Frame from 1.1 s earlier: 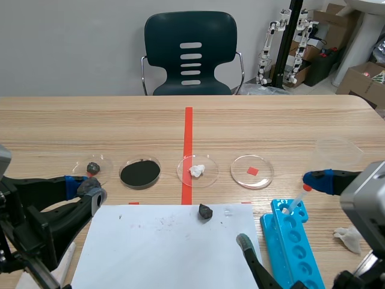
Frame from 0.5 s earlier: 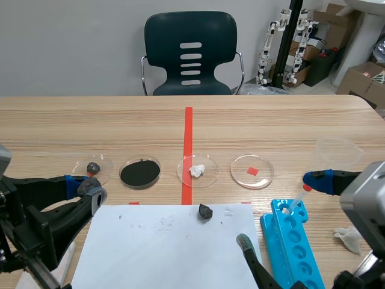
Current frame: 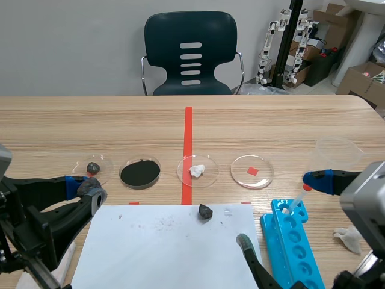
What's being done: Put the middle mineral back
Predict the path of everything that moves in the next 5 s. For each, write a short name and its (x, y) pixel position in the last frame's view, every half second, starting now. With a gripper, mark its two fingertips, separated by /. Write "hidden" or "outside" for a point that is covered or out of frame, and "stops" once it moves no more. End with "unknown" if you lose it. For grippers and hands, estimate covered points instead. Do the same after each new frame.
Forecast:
dark gray mineral: (89, 187) (127, 196) hidden hidden hidden hidden (158, 217) stops
robot's left gripper: (90, 186)/(97, 192) (131, 197)/(138, 202) (150, 192)/(158, 194) (152, 208)/(159, 210) (156, 216)/(163, 217) (143, 212)/(174, 218) (135, 205)/(180, 213) (134, 194)/(181, 203) (132, 192)/(179, 202) stops

